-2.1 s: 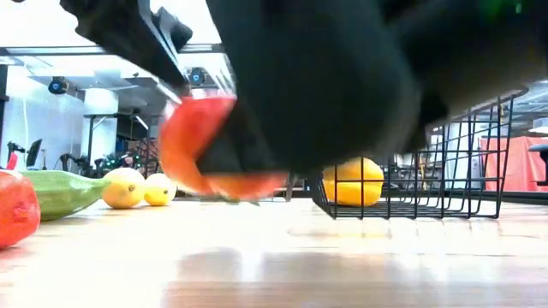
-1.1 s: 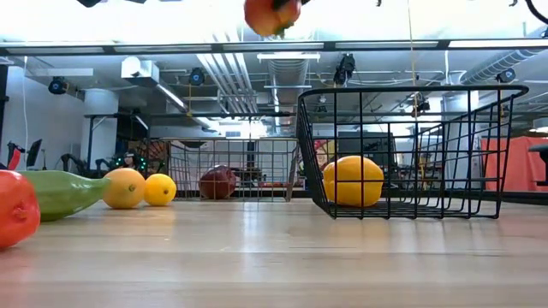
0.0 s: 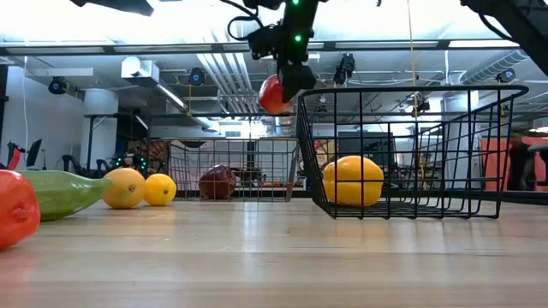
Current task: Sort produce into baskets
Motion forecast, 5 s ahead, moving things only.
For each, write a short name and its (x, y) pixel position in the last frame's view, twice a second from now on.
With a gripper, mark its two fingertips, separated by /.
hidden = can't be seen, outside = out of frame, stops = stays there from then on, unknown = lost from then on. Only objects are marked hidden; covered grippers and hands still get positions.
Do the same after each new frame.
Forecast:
red pomegranate: (277, 94) (295, 50) hidden hidden hidden hidden hidden hidden hidden hidden hidden
robot's left gripper: (155, 16)/(155, 16) outside outside outside outside outside outside outside outside outside outside
robot's right gripper: (286, 103)/(281, 85) (307, 56)/(301, 36) outside outside outside outside outside outside outside outside outside

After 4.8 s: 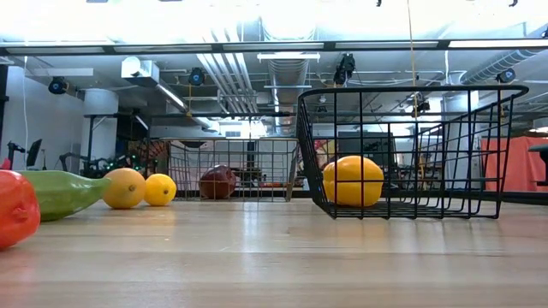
red pomegranate: hidden hidden hidden hidden hidden (258, 59) (259, 75) (261, 102) (265, 127) (269, 143) (272, 153)
robot's left gripper: outside outside outside outside outside (207, 5)/outside outside outside outside outside outside
robot's right gripper: outside outside outside outside outside (260, 29)/(267, 21) (271, 110)/(277, 103) (268, 116)/(274, 108) (253, 128)/(265, 122) (271, 141)/(282, 132) (272, 156)/(283, 148)

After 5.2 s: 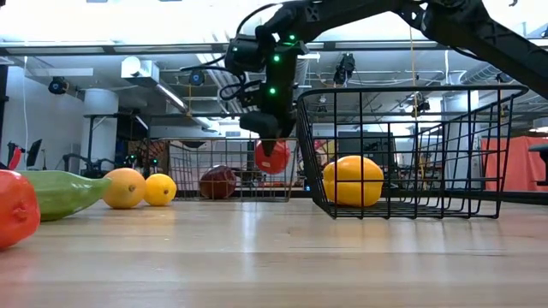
red pomegranate: (272, 156) (271, 156) (269, 177) (270, 183) stops
robot's left gripper: outside outside outside outside outside outside outside (145, 70)/(130, 41) (120, 127)/(77, 127) (142, 137)/(108, 141) (136, 172)/(103, 182)
robot's right gripper: (270, 157)/(281, 149) (269, 157)/(280, 147) (270, 157)/(281, 146) (260, 110)/(272, 110) (255, 150)/(260, 150) (265, 149)/(265, 149) (264, 131)/(264, 131) (304, 47)/(304, 47) (332, 38)/(332, 38) (342, 52)/(342, 52) (342, 52)/(342, 52)

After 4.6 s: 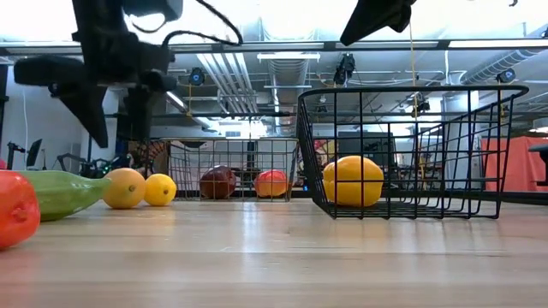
orange: (123, 188) (115, 188) (114, 175) (125, 143) (161, 95) (210, 71) (216, 110) (211, 180) (188, 185) stops
robot's left gripper: (139, 144)/(104, 149) (134, 177)/(100, 187) (128, 194)/(94, 207) (131, 185)/(106, 194) (200, 66)/(196, 66) (218, 67)/(229, 66) (222, 105)/(233, 107) (218, 118)/(234, 120) (226, 72)/(237, 67) (228, 10)/outside outside
robot's right gripper: (342, 51)/(342, 51) (342, 52)/(342, 52) (342, 52)/(342, 52) (342, 52)/(342, 52) (342, 59)/(342, 59) (331, 72)/(331, 72) (328, 65)/(328, 65) (328, 65)/(328, 65) (403, 20)/(403, 20) outside outside

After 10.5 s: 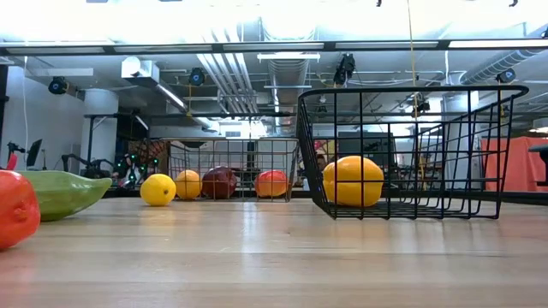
red-orange ribbed pumpkin: hidden hidden hidden hidden (536, 5) (466, 19) (399, 54) (407, 106) (416, 138) (425, 166) (436, 182)
robot's right gripper: outside outside outside outside outside (397, 6)/(401, 33) (378, 88)/(379, 99) (388, 135)/(383, 138) (394, 174)/(381, 170) (390, 160)/(377, 158) (367, 101)/(365, 108)

